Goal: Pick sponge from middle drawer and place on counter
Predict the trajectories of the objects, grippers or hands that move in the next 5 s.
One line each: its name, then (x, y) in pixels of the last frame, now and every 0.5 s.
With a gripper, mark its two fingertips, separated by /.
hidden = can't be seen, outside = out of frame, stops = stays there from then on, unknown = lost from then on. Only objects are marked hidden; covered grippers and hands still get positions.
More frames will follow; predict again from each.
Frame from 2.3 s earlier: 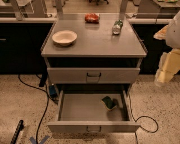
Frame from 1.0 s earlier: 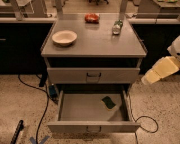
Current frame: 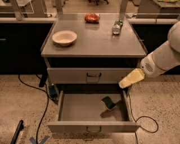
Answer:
robot gripper with yellow fingers: (120, 85)/(127, 79) (118, 85)/(123, 80) (116, 88)/(122, 83) (114, 92)/(119, 88) (111, 95)/(116, 91) (111, 96)/(116, 92) (111, 98)/(115, 95) (106, 98)/(110, 95) (103, 99)/(108, 96) (102, 101)/(107, 98) (100, 101)/(104, 99)

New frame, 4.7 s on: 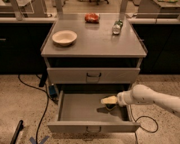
robot gripper with yellow fingers: (102, 102)/(106, 99) (99, 101)/(103, 99) (98, 101)/(102, 99) (97, 102)/(102, 99) (97, 102)/(101, 99) (99, 103)/(103, 100) (100, 103)/(105, 100) (98, 104)/(103, 101) (97, 104)/(102, 101) stops

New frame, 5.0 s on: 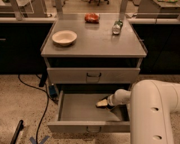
green and yellow sponge: (109, 103) (109, 103) (109, 103) (110, 104) (109, 104) (109, 104) (109, 105) (112, 103) (117, 97) (121, 95) (123, 100)
robot gripper with yellow fingers: (97, 105)/(102, 101) (98, 105)/(102, 101) (101, 103)/(105, 100) (104, 102)/(106, 99) (103, 103)/(106, 100) (104, 103)/(106, 100) (104, 103)/(107, 100) (107, 100)/(109, 98) (113, 95)/(115, 93) (118, 93)/(121, 91) (120, 98)/(124, 96)

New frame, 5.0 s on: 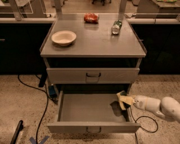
green and yellow sponge: (123, 100) (125, 106) (123, 105) (117, 91) (112, 69) (110, 65) (102, 54) (98, 38) (96, 29) (94, 23) (91, 21)
robot gripper with yellow fingers: (120, 98)/(124, 96) (122, 105)/(126, 100) (120, 104)/(125, 99) (113, 91)/(118, 84) (106, 69)/(112, 61) (104, 65)/(110, 57) (96, 54)/(103, 46) (92, 38)/(97, 31) (88, 28)/(94, 22) (86, 23)/(91, 18) (83, 21)/(88, 15)

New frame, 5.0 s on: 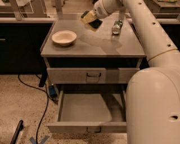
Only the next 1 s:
green and yellow sponge: (91, 21) (89, 30) (86, 39)
robot gripper with yellow fingers: (83, 21)/(88, 15) (83, 25)/(88, 20) (82, 30)/(87, 25)

